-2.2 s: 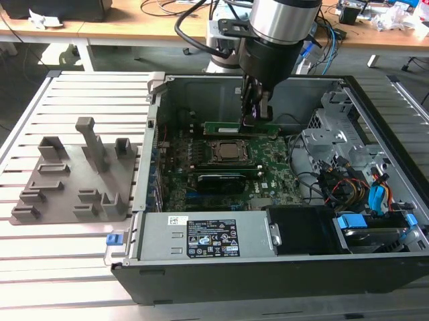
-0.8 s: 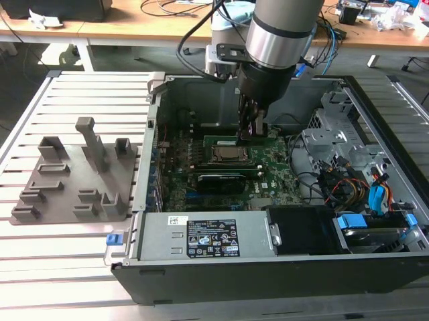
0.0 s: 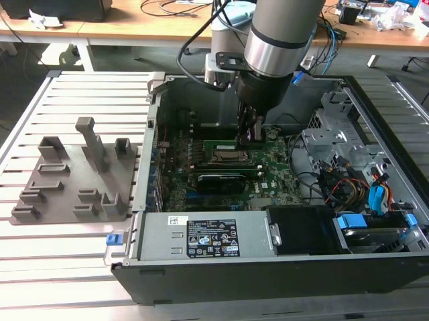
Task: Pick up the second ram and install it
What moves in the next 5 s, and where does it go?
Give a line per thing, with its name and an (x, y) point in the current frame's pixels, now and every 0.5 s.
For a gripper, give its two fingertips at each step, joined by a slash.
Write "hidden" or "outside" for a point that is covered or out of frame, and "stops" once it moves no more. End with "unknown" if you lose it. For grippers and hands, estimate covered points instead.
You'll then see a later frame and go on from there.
green RAM stick: (239, 145) (238, 142) (237, 142) (237, 146) (236, 149) (235, 151) (233, 155) (231, 159) (229, 162) stops
gripper: (239, 153)/(239, 154) (238, 149)/(238, 150) (237, 148)/(237, 150) (236, 152)/(237, 153) (236, 155)/(236, 156) (236, 158)/(236, 159) (235, 160)/(235, 162) (231, 163)/(231, 164) (230, 168)/(230, 170) stops

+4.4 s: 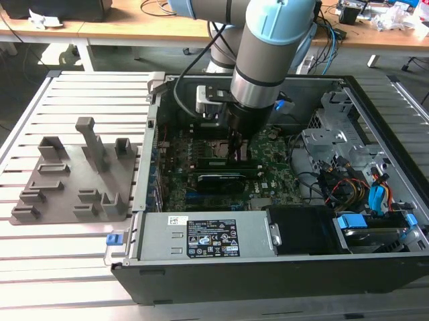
gripper: (229, 169)/(230, 170) (229, 169)/(229, 170) (229, 169)/(229, 171) (228, 168)/(229, 170) (228, 169)/(228, 170) (228, 170)/(228, 171) (228, 171)/(228, 172) (228, 171)/(228, 173) (229, 164)/(229, 169) (230, 159)/(230, 160) (233, 160)/(233, 160)

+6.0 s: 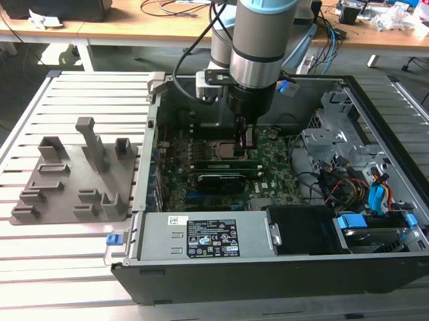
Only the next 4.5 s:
gripper: (237, 160)/(237, 160) (238, 160)/(238, 160) (241, 164)/(241, 164) (251, 164)/(251, 165) (252, 168)/(252, 168) (244, 166)/(244, 167) (219, 167)/(219, 167) (210, 168)/(210, 168) (224, 166)/(224, 166) (226, 151)/(226, 152)

